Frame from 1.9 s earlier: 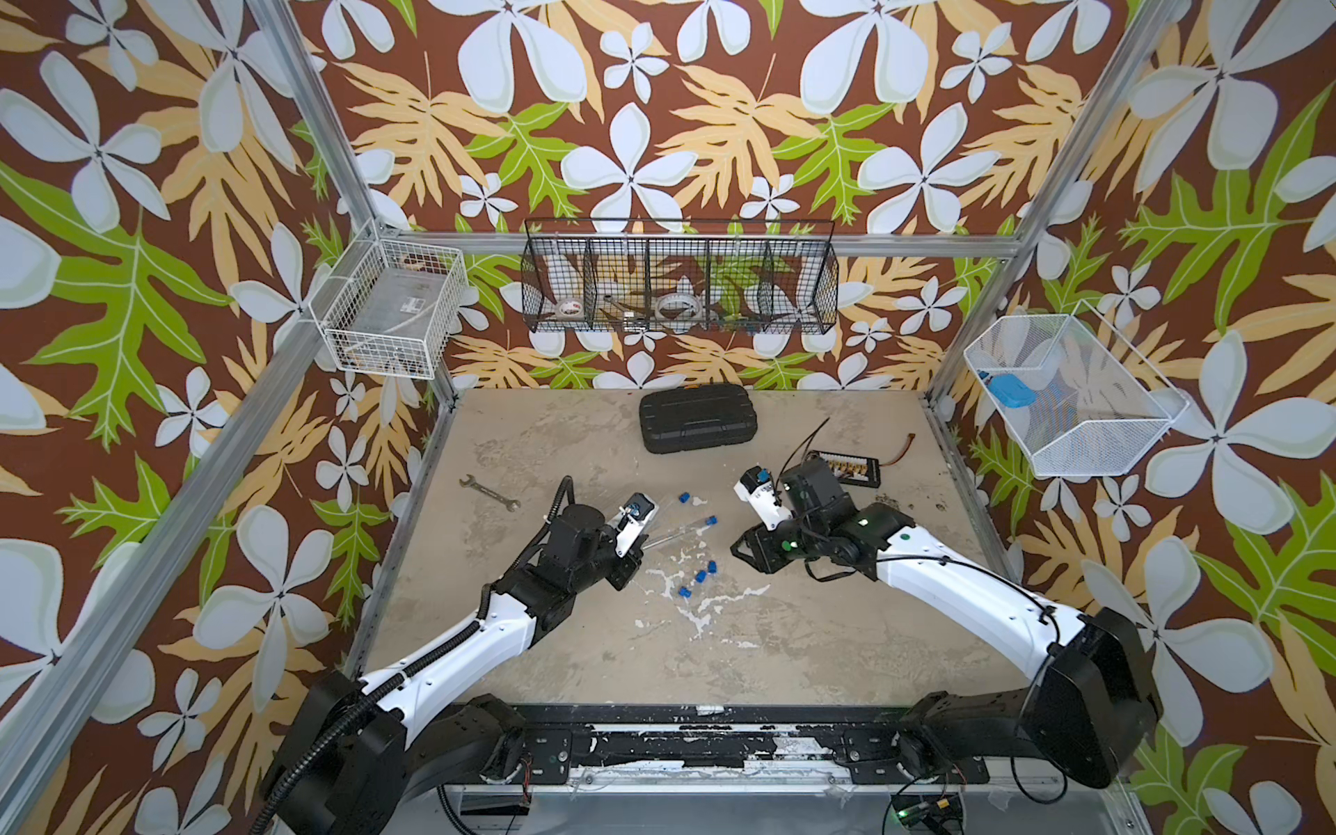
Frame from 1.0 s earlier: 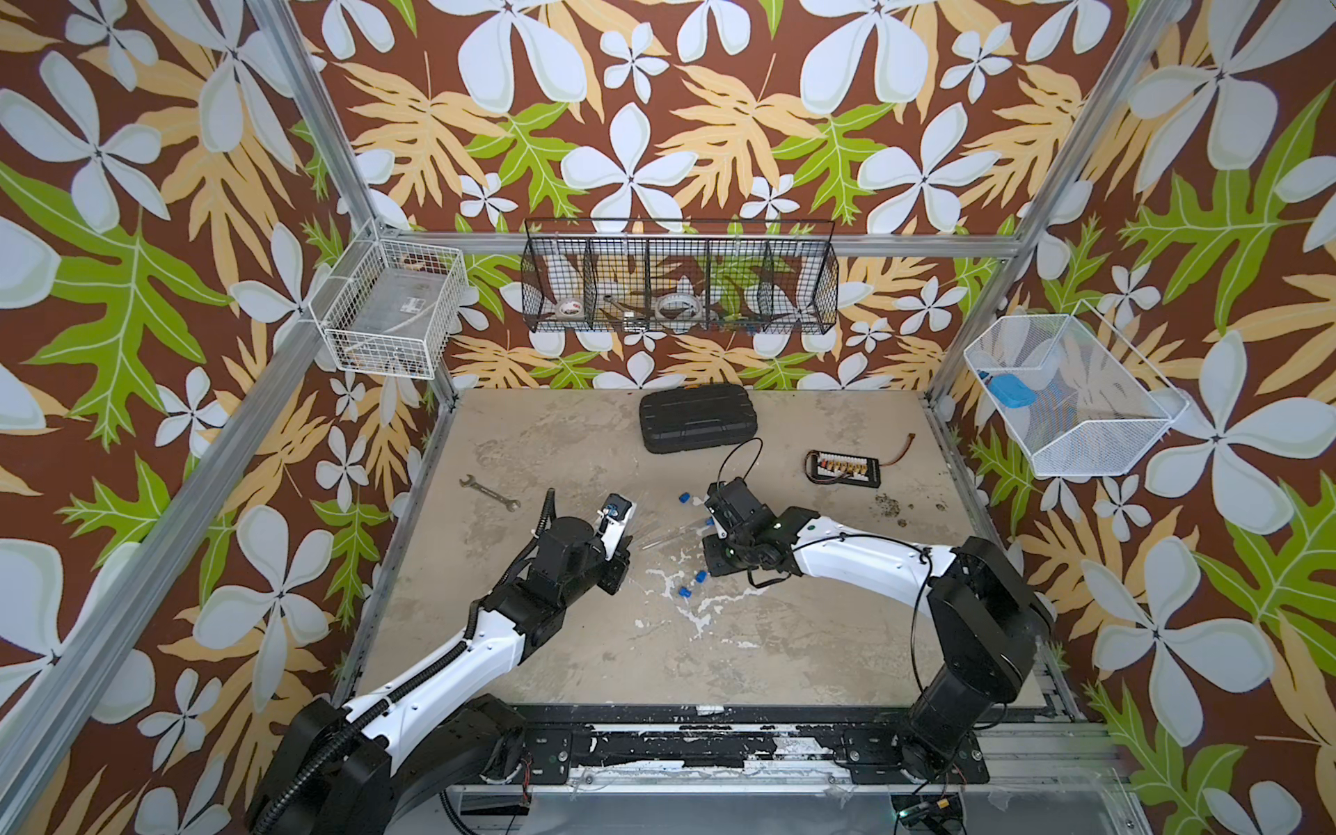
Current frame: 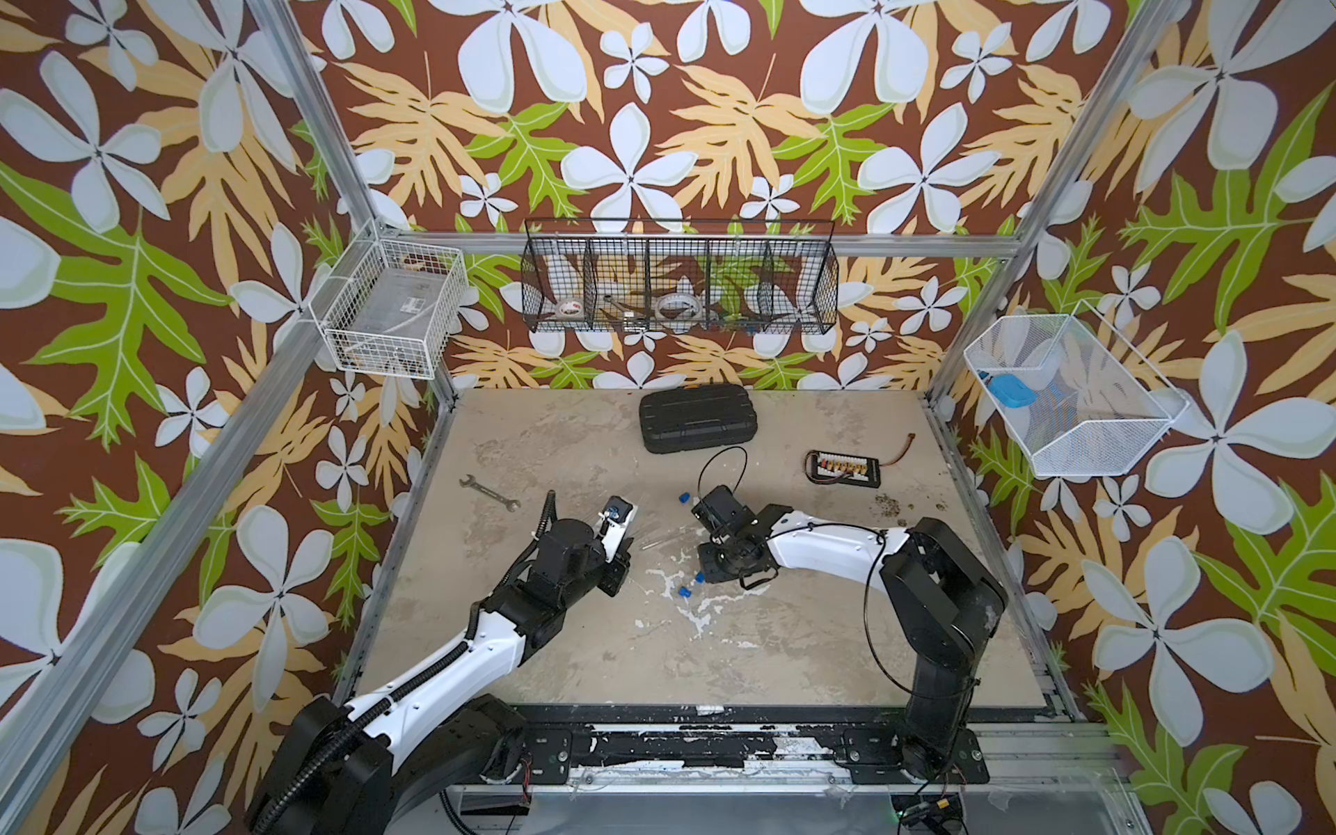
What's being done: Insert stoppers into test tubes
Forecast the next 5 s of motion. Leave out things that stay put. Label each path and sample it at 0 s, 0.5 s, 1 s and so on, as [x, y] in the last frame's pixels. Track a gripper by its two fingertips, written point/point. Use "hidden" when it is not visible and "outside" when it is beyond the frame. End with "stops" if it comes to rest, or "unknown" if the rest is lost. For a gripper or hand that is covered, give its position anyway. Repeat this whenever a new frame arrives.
blue stopper: hidden hidden hidden hidden [726, 543] [714, 559] [704, 564] [701, 570] stops
robot's left gripper: [622, 535]/[628, 539] [622, 534]/[628, 538] [623, 534]/[628, 538] [622, 532]/[628, 536] [641, 544]/[645, 550] [645, 559]/[648, 566] stops
robot's right gripper: [709, 569]/[723, 566] [710, 569]/[722, 567] [711, 568]/[720, 566] [716, 556]/[721, 554] [724, 545]/[727, 541] [710, 565]/[711, 559] [700, 565]/[701, 559] [696, 571]/[697, 566] [694, 573]/[695, 568] [700, 579]/[701, 574] [701, 581]/[702, 576]

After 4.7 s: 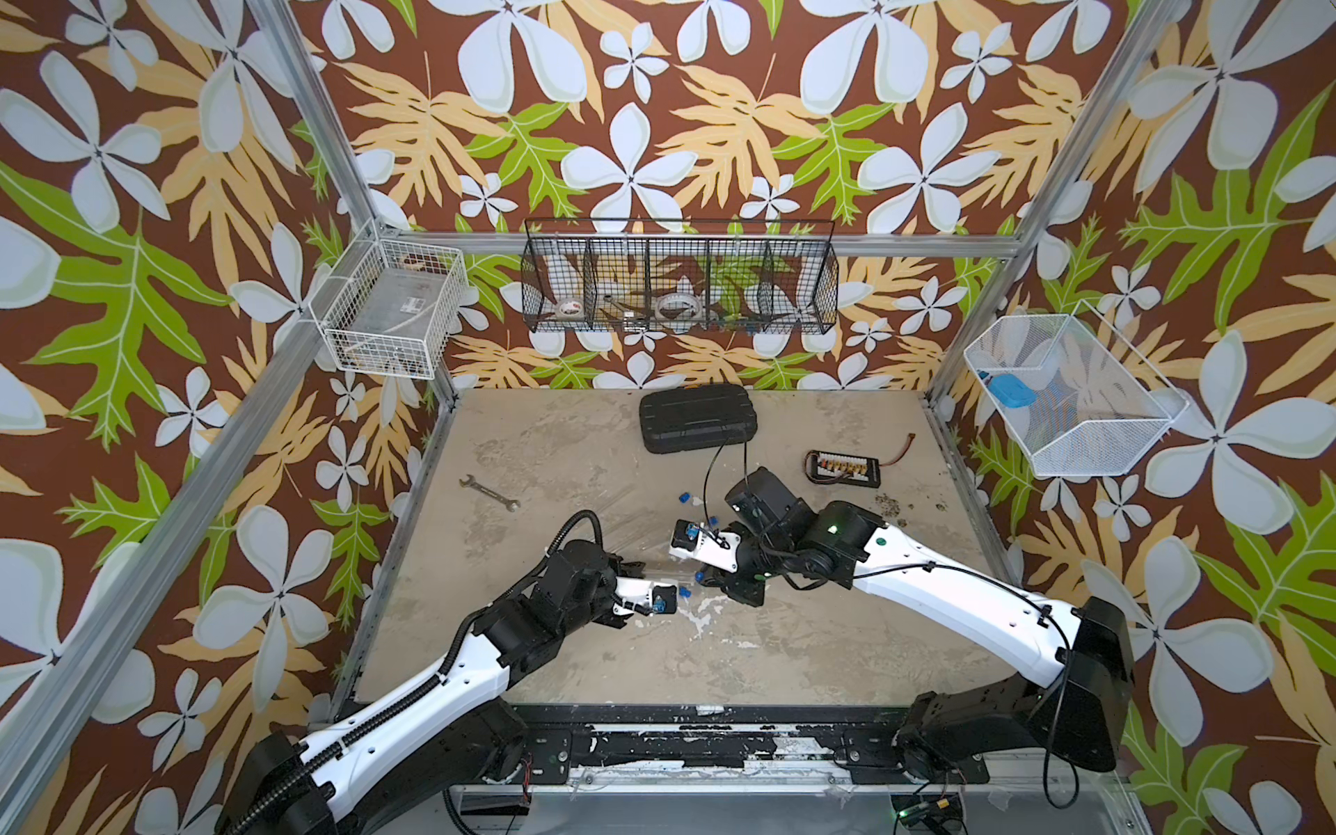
robot's left gripper: [642, 565]/[642, 572] [641, 566]/[641, 573] [640, 565]/[641, 572] [640, 564]/[641, 571] [640, 564]/[640, 571] [636, 560]/[636, 568] [623, 579]/[624, 587] stops
robot's right gripper: [703, 582]/[704, 576] [701, 579]/[702, 574] [701, 579]/[702, 574] [701, 580]/[702, 575] [697, 581]/[698, 576] [693, 580]/[694, 575] [733, 586]/[735, 582] stops

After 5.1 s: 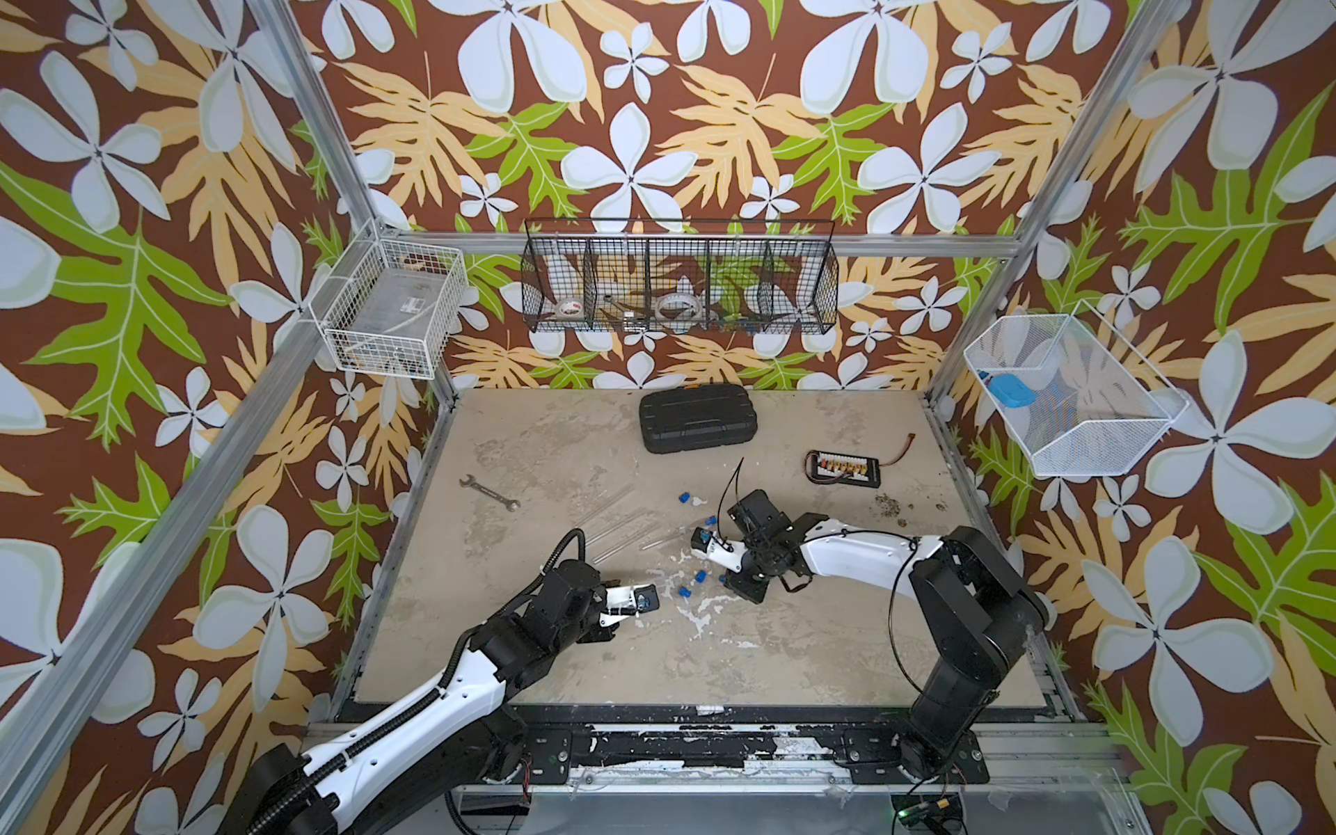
blue stopper: hidden [720, 574] [701, 582] [697, 585] [692, 588] [687, 589] [683, 590] [681, 593] [689, 598] [693, 589] [701, 561]
clear test tube: [630, 582] [635, 586] [643, 584] [643, 584] [643, 584] [643, 584] [642, 583] [643, 584] [652, 590] [657, 590] [666, 572]
robot's left gripper: [616, 582]/[617, 589] [620, 584]/[621, 591] [629, 581]/[630, 589] [630, 581]/[630, 588] [630, 581]/[631, 589] [630, 576]/[631, 583] [635, 571]/[635, 578] [634, 577]/[634, 584] [642, 591]/[642, 598] [646, 593]/[647, 601] [645, 575]/[647, 582]
robot's right gripper: [728, 586]/[730, 581] [729, 578]/[730, 574] [702, 586]/[703, 581] [695, 590]/[696, 585] [691, 593]/[692, 588] [687, 589]/[687, 585] [686, 589]/[687, 584] [679, 595]/[680, 591] [704, 572]/[711, 546] [747, 546]/[758, 530] [749, 544]/[761, 529]

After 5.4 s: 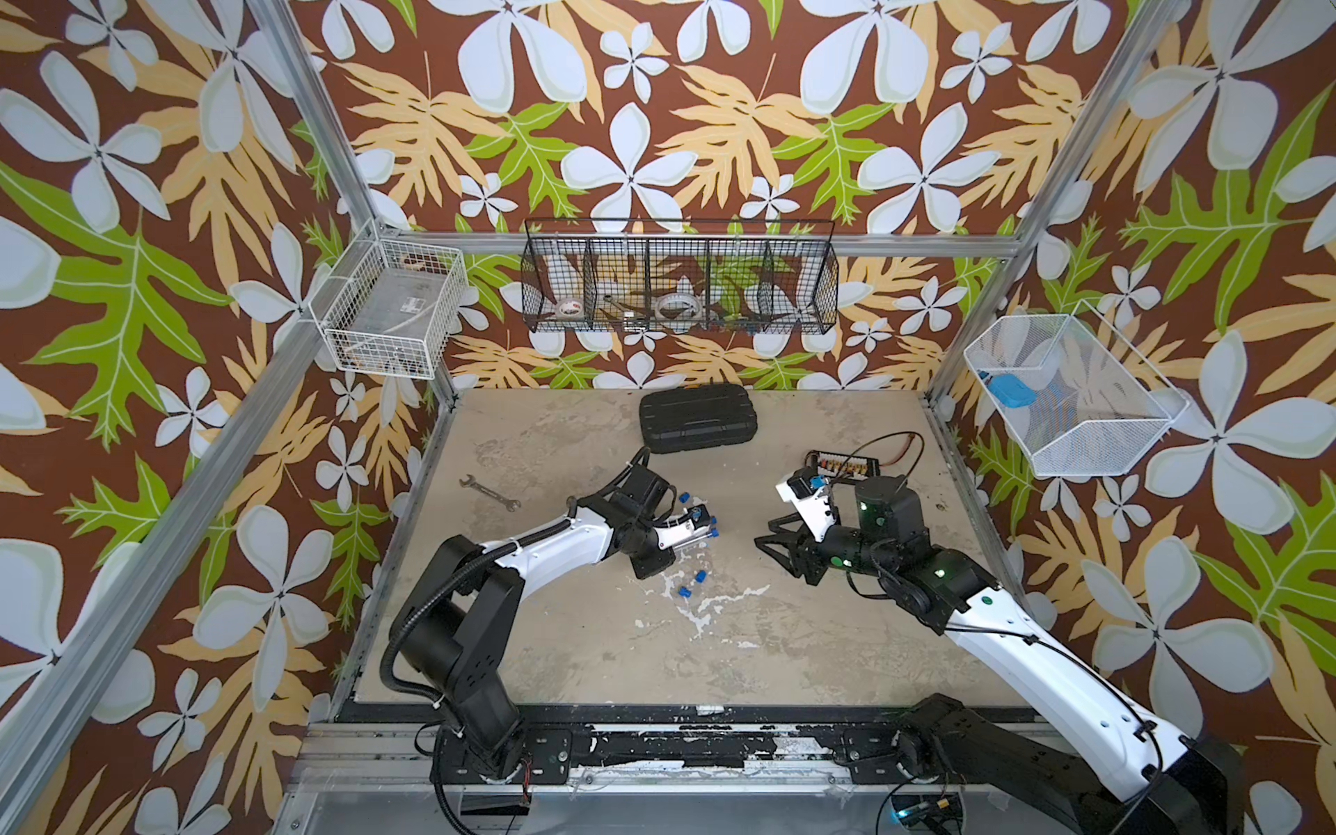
robot's left gripper: [666, 552]/[669, 558] [670, 557]/[672, 562] [669, 558]/[672, 564] [668, 551]/[673, 562] [641, 522]/[649, 534] [616, 527]/[625, 537] [623, 535]/[631, 545] [626, 543]/[630, 549] [622, 541]/[626, 546] [628, 523]/[632, 529] [661, 541]/[664, 547]
robot's right gripper: [756, 541]/[768, 526] [757, 542]/[770, 527] [758, 542]/[770, 527] [761, 539]/[775, 524] [760, 542]/[774, 528] [750, 535]/[763, 521] [751, 542]/[764, 527] [752, 543]/[765, 529] [753, 543]/[766, 529] [760, 534]/[773, 525] [723, 517]/[735, 512]

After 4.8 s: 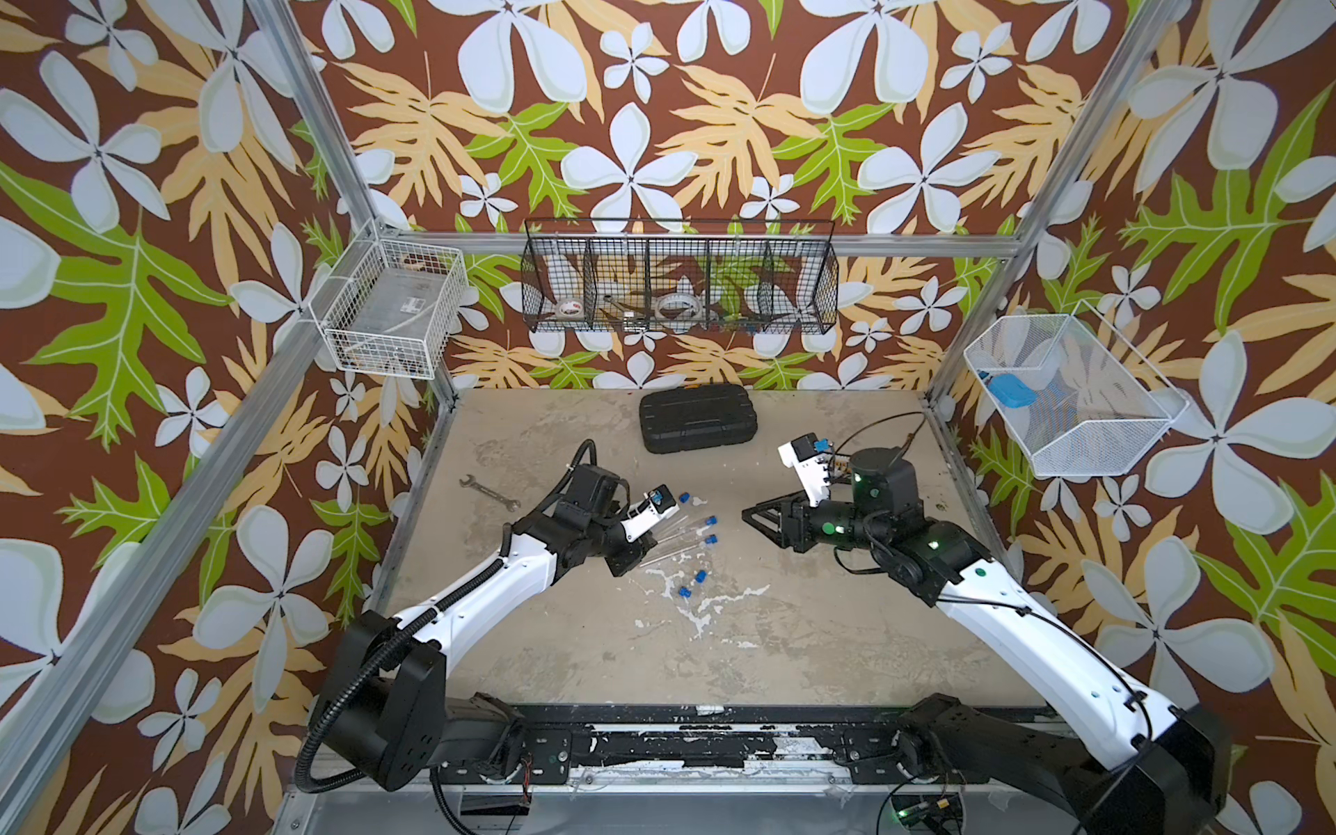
clear test tube: [649, 549] [662, 551] [666, 555] [666, 557] [666, 557] [666, 557] [663, 560] [662, 563] [652, 559] [636, 550] [622, 543]
robot's left gripper: [650, 537]/[654, 543] [667, 544]/[669, 550] [671, 549]/[673, 556] [671, 550]/[673, 557] [672, 550]/[674, 557] [672, 550]/[673, 557] [666, 549]/[671, 565] [666, 552]/[669, 561] [666, 552]/[668, 559] [652, 548]/[655, 554] [619, 529]/[624, 534]
robot's right gripper: [743, 515]/[756, 509] [705, 528]/[719, 525] [694, 545]/[708, 544] [688, 547]/[698, 547] [685, 548]/[692, 547] [684, 546]/[689, 546] [686, 545]/[689, 545] [684, 547]/[687, 547] [682, 544]/[687, 545] [716, 512]/[728, 509] [703, 599]/[714, 582]

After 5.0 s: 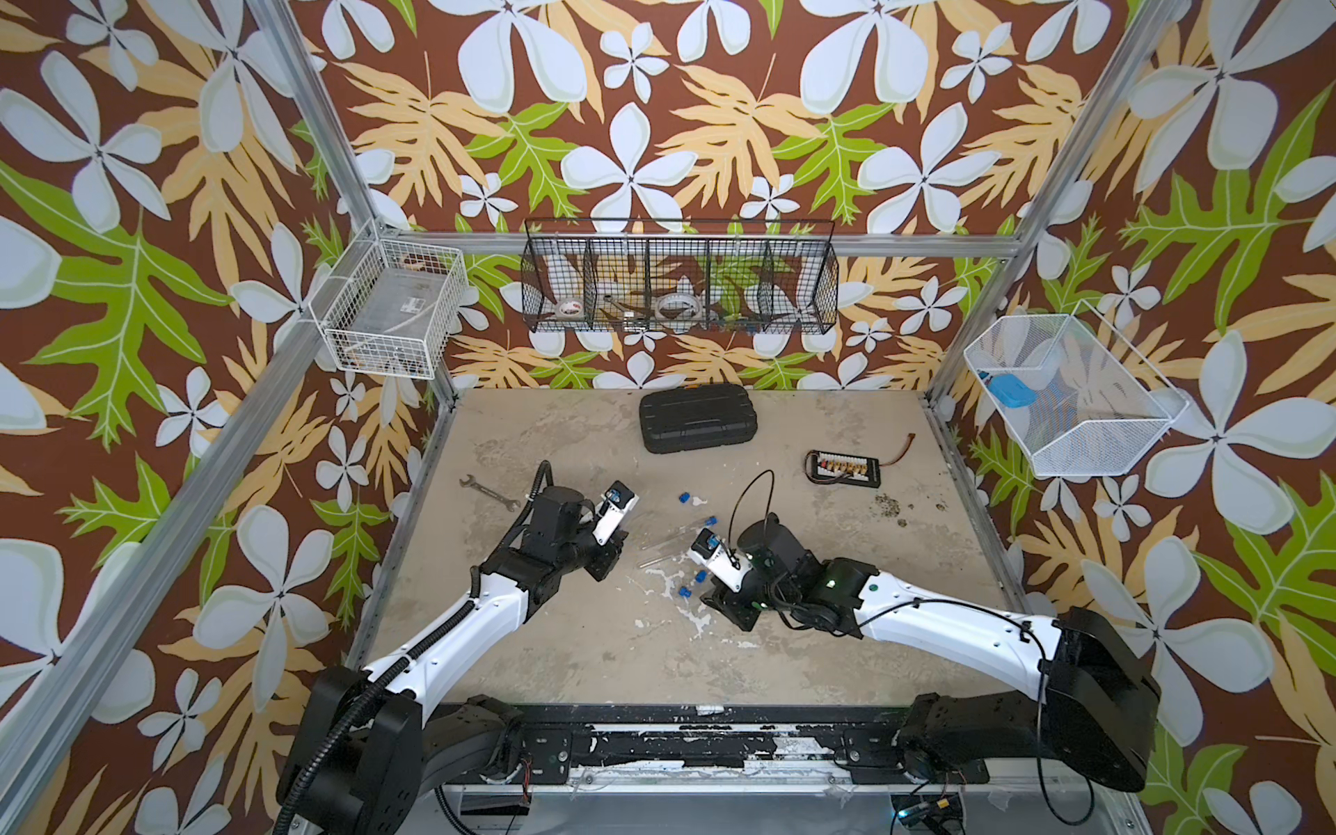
blue stopper: [699, 576] [699, 576] hidden hidden hidden hidden hidden hidden [731, 532] [712, 555] [699, 559]
robot's left gripper: [619, 529]/[624, 534] [616, 527]/[622, 531] [611, 528]/[616, 532] [611, 530]/[616, 534] [611, 531]/[616, 535] [611, 532]/[617, 536] [611, 533]/[616, 537] [613, 531]/[618, 535] [619, 535]/[623, 541] [635, 558]/[637, 566] [635, 558]/[636, 565]
robot's right gripper: [703, 599]/[714, 582] [703, 563]/[717, 554] [699, 561]/[722, 565] [697, 572]/[717, 579] [693, 575]/[708, 579] [698, 578]/[707, 581] [699, 578]/[704, 579] [718, 548]/[723, 548] [729, 537]/[733, 533] [713, 561]/[714, 556] [700, 561]/[701, 555]

